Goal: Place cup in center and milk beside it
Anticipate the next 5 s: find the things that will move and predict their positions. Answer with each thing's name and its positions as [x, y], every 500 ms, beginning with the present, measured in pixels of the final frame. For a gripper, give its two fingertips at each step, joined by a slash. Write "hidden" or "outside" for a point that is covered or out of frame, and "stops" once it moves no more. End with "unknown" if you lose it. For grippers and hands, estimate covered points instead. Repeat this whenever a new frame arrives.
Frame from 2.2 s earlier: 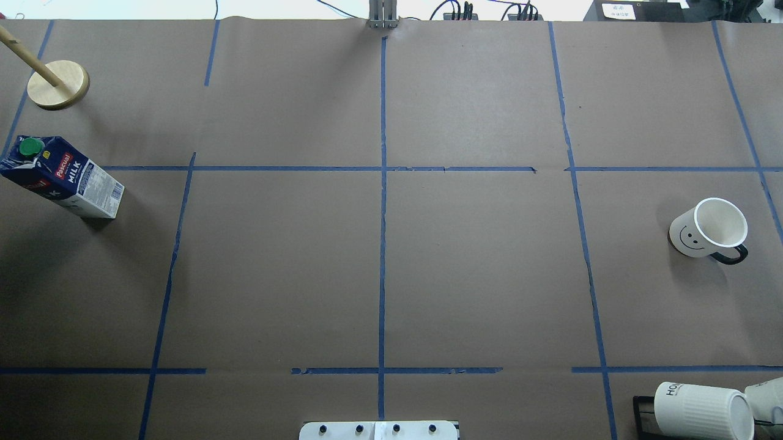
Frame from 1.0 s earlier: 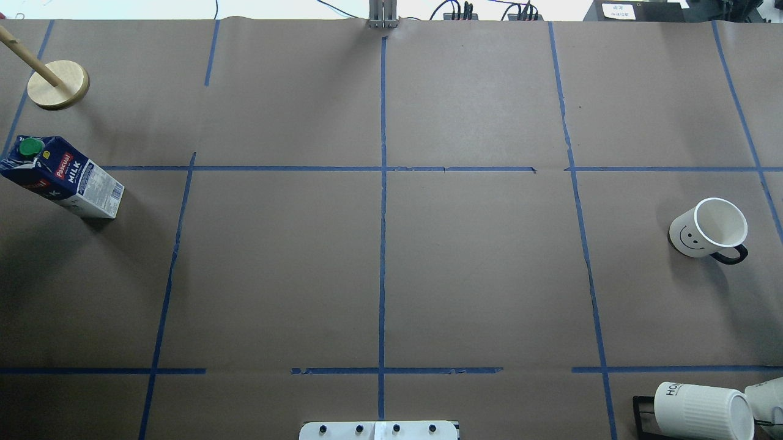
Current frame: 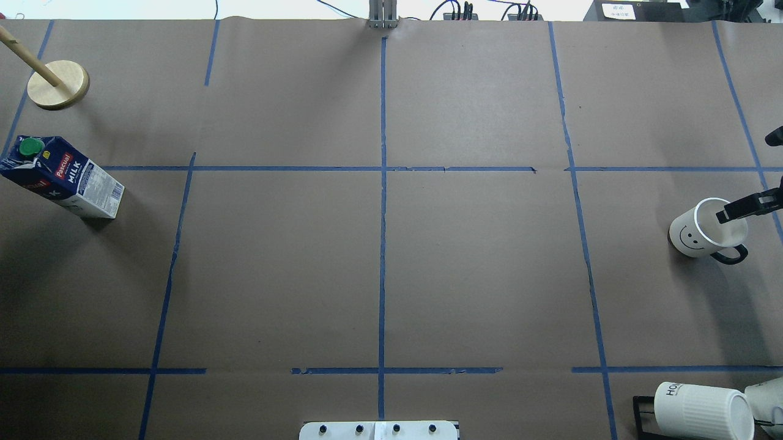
white smiley mug with black handle: [708, 230] [708, 230] [701, 226] [660, 202] [560, 186] [458, 171] [409, 179] [407, 185] stops
robot's right gripper: [718, 219]/[756, 210] [719, 223]/[735, 220] [719, 219]/[722, 219] [658, 192]/[660, 192] [539, 177]/[542, 177] [452, 176]/[455, 177] [428, 192]/[431, 193] [414, 188]/[436, 198] [428, 157]/[475, 170] [566, 125]/[620, 125] [750, 150]/outside

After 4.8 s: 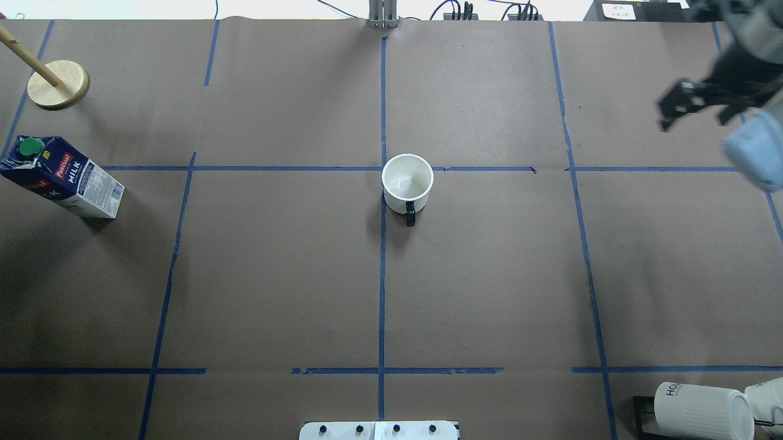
blue and white milk carton: [64, 177] [64, 177] [64, 177] [64, 177] [62, 178] [60, 178] [64, 176] [93, 154] [176, 154] [271, 161] [342, 166]
robot's left gripper: outside outside outside outside/[49, 157] [8, 167]/[60, 170] [25, 171]/[72, 175] [46, 167]/[77, 170] [73, 143]/[97, 144] [191, 147]/[216, 145] [303, 146]/[326, 144] [333, 155]/[356, 154]
robot's right gripper: [691, 136]/[744, 127] outside outside outside stops

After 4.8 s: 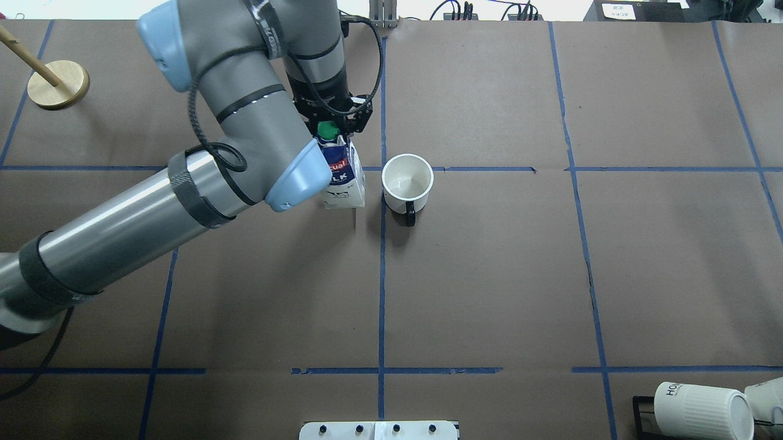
robot's left gripper: [328, 152]/[351, 151] [336, 160]/[360, 159] [328, 153]/[376, 151] [283, 124]/[337, 126] [96, 113]/[147, 128] outside outside outside stops

